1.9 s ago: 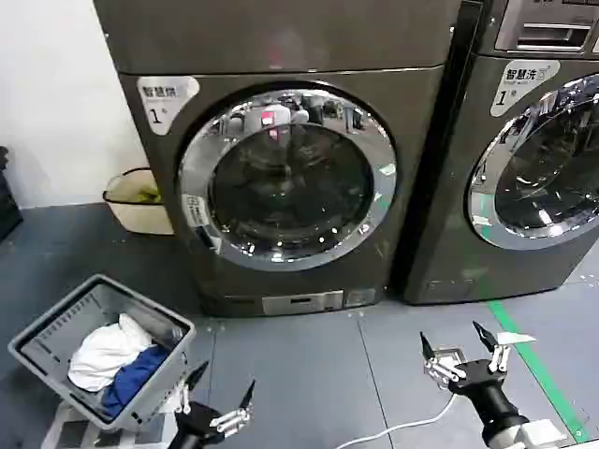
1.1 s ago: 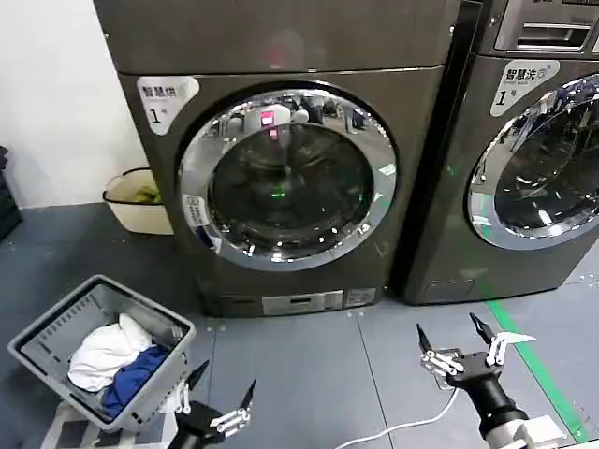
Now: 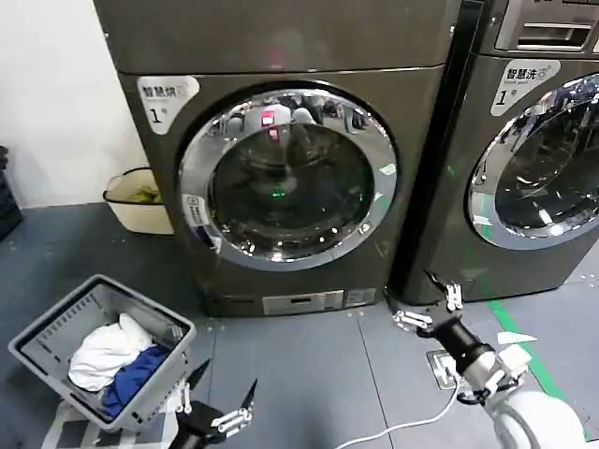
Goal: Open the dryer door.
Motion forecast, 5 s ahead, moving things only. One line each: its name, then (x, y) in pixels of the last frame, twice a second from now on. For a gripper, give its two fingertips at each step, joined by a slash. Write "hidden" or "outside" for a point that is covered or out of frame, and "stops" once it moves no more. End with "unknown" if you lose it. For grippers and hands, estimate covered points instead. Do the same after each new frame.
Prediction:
right gripper: (383, 286)/(424, 269) (359, 287)/(395, 259) (337, 285)/(369, 255) (320, 273)/(350, 243) (298, 267)/(328, 237) (275, 259)/(303, 227) (249, 253)/(277, 223) (235, 248)/(263, 217) (224, 242)/(252, 211) (211, 243)/(238, 207) (203, 239)/(230, 206)

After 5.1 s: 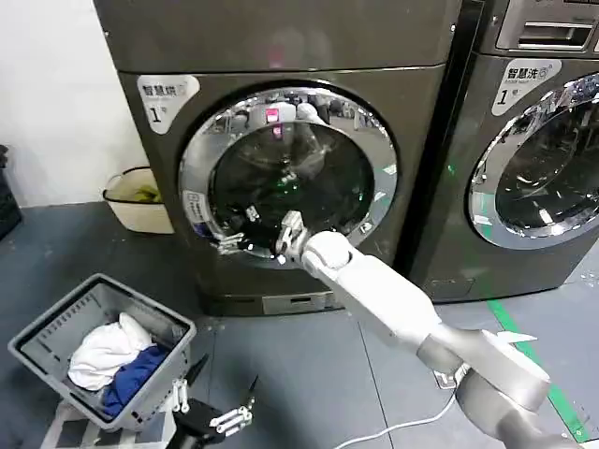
round chrome-rimmed glass dryer door: (289, 179) (290, 178) (291, 176) (289, 178) (287, 184) (286, 193) (288, 201) (289, 211) (295, 221) (303, 229) (312, 237)
left gripper: (208, 354)/(257, 374) (209, 352)/(257, 373) (210, 350)/(258, 371) (209, 350)/(258, 371) (206, 349)/(255, 369) (190, 344)/(241, 361) (158, 332)/(210, 347) (142, 302)/(190, 318) (134, 288)/(181, 306) (155, 276)/(195, 306) (188, 267)/(224, 302)
right gripper: (201, 238)/(228, 206) (194, 233)/(221, 204) (189, 230)/(217, 202) (188, 238)/(214, 207) (187, 265)/(210, 226) (187, 283)/(212, 237) (199, 303)/(218, 251) (211, 328)/(225, 269) (220, 350)/(238, 284) (241, 369)/(256, 298) (268, 368)/(277, 296)

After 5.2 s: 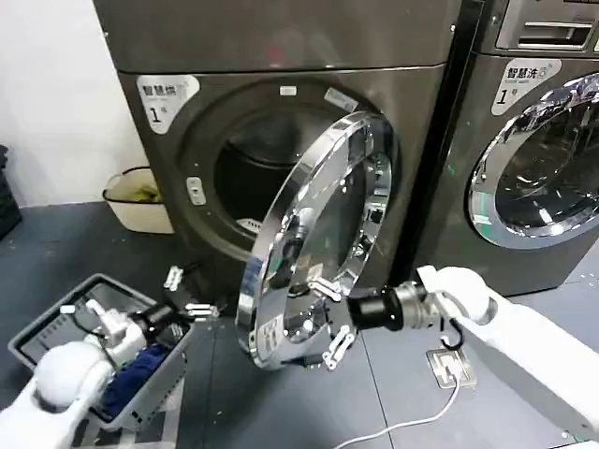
round chrome-rimmed glass dryer door: (316, 240) (325, 245) (334, 249) (349, 255) (371, 263) (396, 267) (427, 269) (468, 268) (490, 264) (500, 252) (510, 238)
left gripper: (202, 264)/(238, 298) (234, 261)/(265, 297) (266, 257)/(292, 296) (295, 255)/(321, 296) (320, 254)/(350, 297) (338, 254)/(365, 298) (360, 254)/(385, 300) (389, 252)/(410, 304) (413, 248)/(437, 296) (426, 244)/(453, 288) (437, 239)/(466, 282)
right gripper: (280, 363)/(286, 292) (343, 340)/(356, 278) (406, 316)/(425, 264) (444, 302)/(467, 256) outside outside outside outside outside outside outside

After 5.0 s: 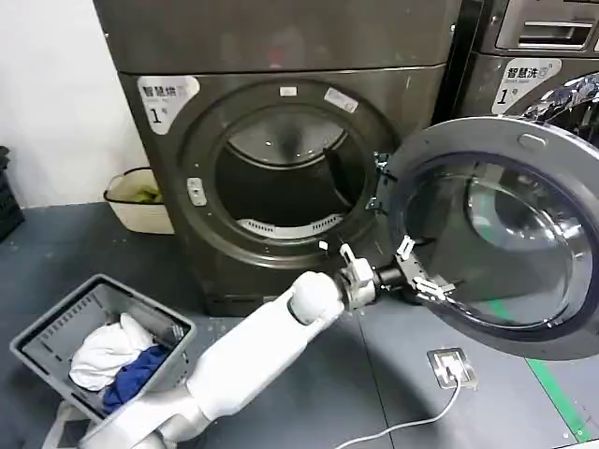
round chrome-rimmed glass dryer door: (510, 238) (510, 238) (509, 233) (507, 225) stops
left gripper: (437, 239)/(466, 282) (446, 238)/(475, 280) (459, 233)/(487, 275) (470, 236)/(498, 280) (461, 254)/(490, 301) (385, 271)/(415, 319) (269, 276)/(302, 316) (183, 291)/(223, 310) (130, 315)/(170, 317) (118, 349)/(153, 342) (115, 374)/(153, 351)

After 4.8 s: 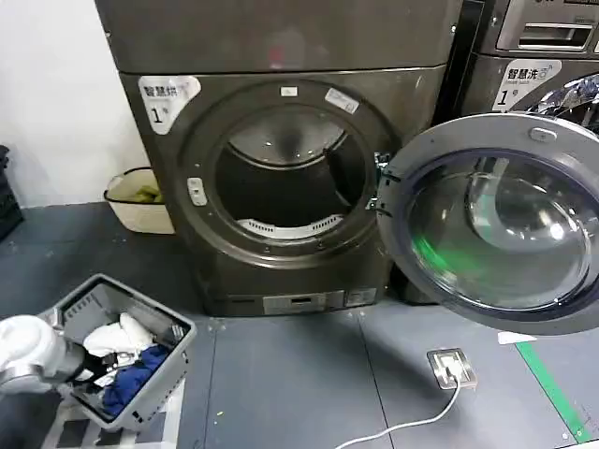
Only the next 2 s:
left gripper: (114, 370)/(152, 354) (116, 380)/(156, 348) (116, 381)/(154, 346) (113, 376)/(143, 346) (110, 373)/(133, 347)

